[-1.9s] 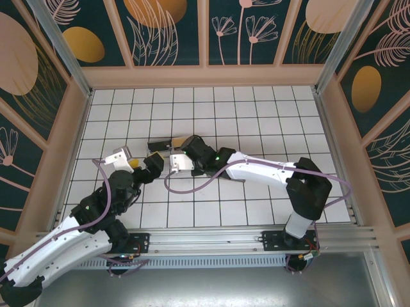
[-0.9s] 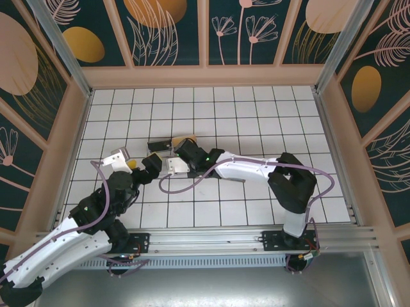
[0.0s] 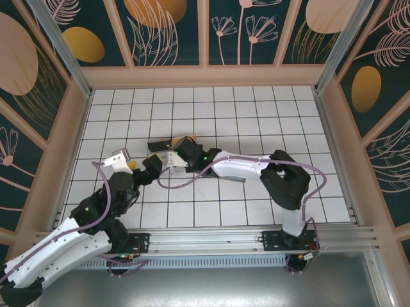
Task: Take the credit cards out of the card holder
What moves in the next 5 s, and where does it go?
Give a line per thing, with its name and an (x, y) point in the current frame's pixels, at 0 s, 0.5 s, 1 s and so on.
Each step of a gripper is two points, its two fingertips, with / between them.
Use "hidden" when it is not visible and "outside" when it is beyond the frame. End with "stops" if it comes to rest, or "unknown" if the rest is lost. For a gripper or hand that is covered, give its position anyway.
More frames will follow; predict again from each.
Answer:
robot's left gripper: (136, 162)/(156, 155) (137, 163)/(157, 156) (154, 162)/(175, 158) (188, 159)/(202, 156) (209, 164)/(220, 163) (212, 165)/(223, 164) (211, 168)/(221, 168) (212, 169)/(222, 168) (214, 168)/(228, 168) (215, 167)/(234, 166) (215, 167)/(235, 166)
robot's right gripper: (190, 158)/(190, 149) (191, 154)/(192, 146) (218, 145)/(225, 140) (244, 160)/(250, 160) (245, 169)/(251, 171) stops

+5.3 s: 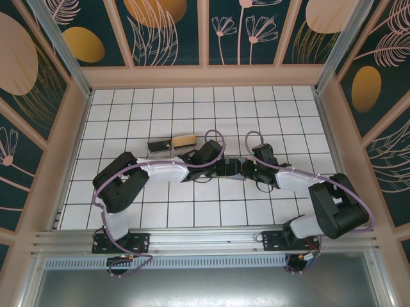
robot's left gripper: (219, 168)/(238, 167) (231, 166)/(248, 166) (236, 167)/(252, 167) (232, 165)/(249, 165) (219, 160)/(220, 160) (214, 164)/(215, 164) stops
robot's right gripper: (243, 170)/(249, 172) (248, 168)/(254, 171) (256, 168)/(262, 171) (260, 167)/(266, 171) (244, 162)/(248, 164) (232, 165)/(234, 165) (230, 167)/(232, 168) stops

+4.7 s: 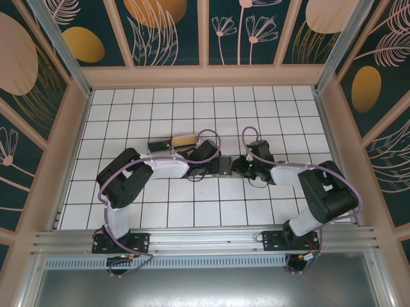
black credit card: (225, 166) (224, 166) (227, 165) (227, 165) (228, 165) (234, 164) (239, 163) (245, 161) (234, 145) (196, 133) (160, 137)
robot's left gripper: (214, 167)/(215, 167) (214, 167)/(215, 167) (214, 167)/(215, 167) (214, 167)/(215, 167) (214, 166)/(215, 166) (214, 166)/(215, 166) (215, 166)/(215, 166) (215, 166)/(215, 166) (192, 143)/(214, 140) (147, 153)/(168, 144) (119, 164)/(139, 152)
robot's right gripper: (232, 167)/(233, 168) (229, 166)/(232, 168) (231, 167)/(232, 167) (234, 166)/(236, 167) (232, 166)/(234, 168) (232, 166)/(233, 166) (242, 166)/(242, 167) (248, 162)/(249, 162) (239, 148)/(240, 148) (203, 135)/(203, 135) (171, 139)/(171, 138)

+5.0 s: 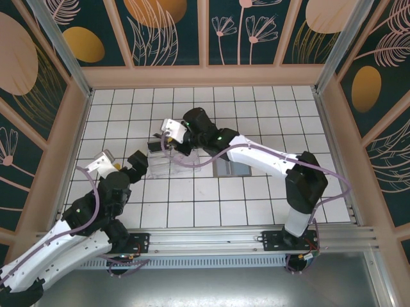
black credit card: (160, 137) hidden hidden hidden hidden hidden hidden hidden (159, 147) stops
robot's left gripper: (119, 164)/(139, 152) (112, 167)/(131, 154) (109, 170)/(128, 157) stops
robot's right gripper: (170, 139)/(170, 139) (162, 148)/(162, 147) (161, 148)/(161, 147) (164, 147)/(164, 147) (164, 150)/(163, 147) (164, 148)/(164, 143) (163, 147)/(164, 140) (163, 141)/(164, 133) (162, 141)/(163, 133) (160, 146)/(161, 136) (158, 146)/(160, 136)

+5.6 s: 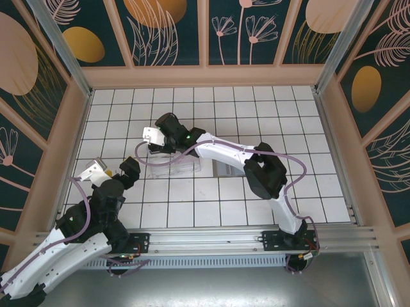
robot's left gripper: (111, 171)/(130, 158) (119, 167)/(139, 156) (161, 161)/(176, 157) (205, 164)/(215, 162) (218, 168)/(226, 166) (217, 168)/(225, 167) (215, 168)/(222, 167) (213, 168)/(220, 166) (214, 168)/(221, 167) (216, 169)/(225, 167) (215, 168)/(230, 166)
robot's right gripper: (161, 143)/(163, 133) (172, 141)/(177, 131) (220, 132)/(229, 128) (243, 161)/(249, 162) (246, 167)/(252, 169) stops

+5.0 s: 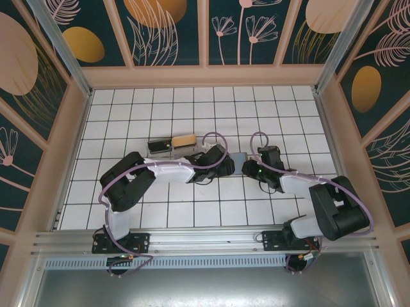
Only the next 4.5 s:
robot's left gripper: (215, 168)/(230, 166) (213, 167)/(228, 165) (214, 166)/(228, 165) (215, 167)/(229, 166) (219, 168)/(233, 166) (224, 166)/(237, 165) (224, 163)/(237, 161) (213, 163)/(227, 161) (214, 165)/(227, 162) (218, 165)/(232, 162)

